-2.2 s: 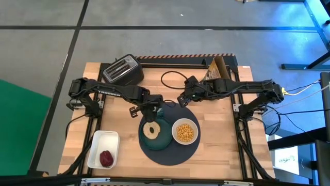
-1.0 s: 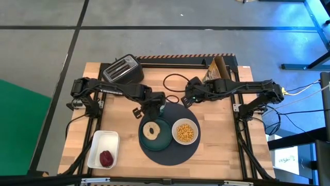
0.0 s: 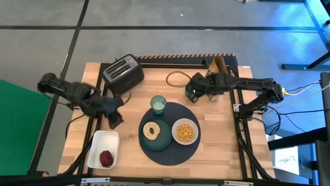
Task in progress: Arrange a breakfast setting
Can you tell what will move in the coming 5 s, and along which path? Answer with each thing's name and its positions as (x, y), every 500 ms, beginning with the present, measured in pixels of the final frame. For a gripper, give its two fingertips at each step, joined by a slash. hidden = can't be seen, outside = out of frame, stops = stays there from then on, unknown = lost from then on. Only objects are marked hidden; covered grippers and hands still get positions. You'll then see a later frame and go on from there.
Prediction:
red apple: (106, 159) (106, 159) (106, 159) hidden hidden hidden (134, 134) (147, 124) (159, 113) (163, 108) (164, 105)
robot's left gripper: (122, 118)/(124, 121) (109, 151)/(108, 156) (111, 151)/(105, 157) (112, 152)/(101, 159) (112, 155)/(101, 163) (107, 151)/(99, 159) (118, 137)/(116, 148) (154, 114)/(154, 126) (165, 110)/(164, 124) (167, 104)/(167, 115) (167, 101)/(168, 112)
robot's right gripper: (195, 89)/(200, 85) (194, 94)/(198, 89) (196, 115)/(200, 111) (196, 112)/(199, 108) (195, 111)/(199, 108) (193, 112)/(196, 109) (183, 111)/(185, 106) (176, 112)/(176, 105) (175, 116)/(172, 109) (169, 117)/(170, 103) (163, 116)/(165, 102)

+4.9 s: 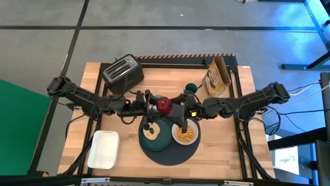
red apple: (164, 105) (164, 106) (164, 106) (164, 106) (164, 107) (164, 121) (166, 136) (163, 137) stops
robot's left gripper: (167, 101)/(168, 112) (166, 98)/(168, 110) (159, 91)/(160, 103) (161, 101)/(161, 105) (162, 105)/(162, 105) (163, 119)/(163, 119) (165, 134)/(165, 134) (164, 136)/(164, 136) (164, 134)/(164, 137) (163, 104)/(164, 110) (163, 82)/(165, 88)
robot's right gripper: (164, 117)/(165, 102) (163, 113)/(165, 104) (164, 112)/(166, 104) (164, 113)/(166, 104) (164, 113)/(166, 104) (176, 112)/(181, 99) (180, 110)/(185, 98) (181, 111)/(185, 99) (183, 111)/(188, 100) (188, 103)/(196, 96) (193, 95)/(199, 92)

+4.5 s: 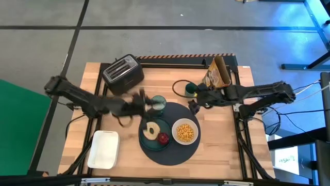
small dark green cup: (191, 90) hidden hidden hidden hidden hidden hidden (192, 99) (192, 99) (192, 97) (193, 94)
robot's left gripper: (163, 104)/(164, 110) (163, 82)/(165, 88) (162, 76)/(164, 82) (163, 77)/(164, 83) (162, 78)/(164, 84) (162, 78)/(164, 84) (162, 78)/(164, 84) (162, 78)/(164, 84) (160, 81)/(161, 87) stops
robot's right gripper: (188, 103)/(196, 96) (193, 95)/(199, 92) (182, 94)/(187, 91) (187, 96)/(191, 92) (188, 100)/(188, 100) (190, 103)/(190, 103) (188, 105)/(191, 101) (189, 90)/(194, 83) (200, 91)/(205, 86) (199, 94)/(202, 91) (201, 94)/(202, 94)

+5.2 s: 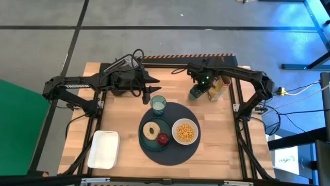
spoon with teal handle: hidden hidden (193, 89) (186, 76) (180, 64) (171, 70) (168, 73) (168, 86) (170, 99) (170, 99) (194, 110)
robot's left gripper: (160, 82)/(161, 87) (160, 83)/(161, 89) (160, 85)/(161, 91) (161, 81)/(162, 87) (168, 72)/(168, 78) (169, 67)/(169, 70) (169, 72)/(169, 72) (168, 84)/(168, 84) (171, 101)/(171, 101) (171, 101)/(171, 101) (166, 91)/(167, 95)
robot's right gripper: (202, 92)/(202, 92) (202, 90)/(202, 90) (204, 89)/(204, 89) (209, 74)/(209, 74) (192, 70)/(192, 70) (180, 77)/(180, 77) (178, 80)/(178, 80) (187, 81)/(190, 76) (173, 87)/(176, 81) (170, 89)/(170, 87) (191, 92)/(191, 92)

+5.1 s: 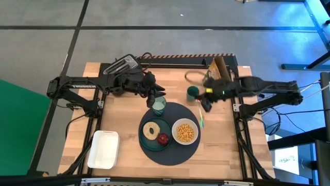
spoon with teal handle: (200, 113) (199, 123) (198, 130) (195, 133) stops
robot's left gripper: (165, 90)/(166, 94) (164, 91)/(165, 95) (163, 92)/(164, 96) (163, 90)/(164, 94) (162, 90)/(163, 93) (149, 68)/(149, 73) (143, 93)/(143, 93) (135, 100)/(135, 100) (130, 103)/(130, 103) (130, 108)/(130, 108) (131, 110)/(131, 110)
robot's right gripper: (197, 97)/(197, 97) (204, 116)/(204, 116) (198, 118)/(198, 118) (195, 120)/(195, 120) (194, 117)/(198, 115) (195, 104)/(195, 102) (219, 92)/(219, 92) (217, 100)/(217, 100) (212, 103)/(212, 103) (212, 104)/(212, 104) (210, 106)/(210, 106)

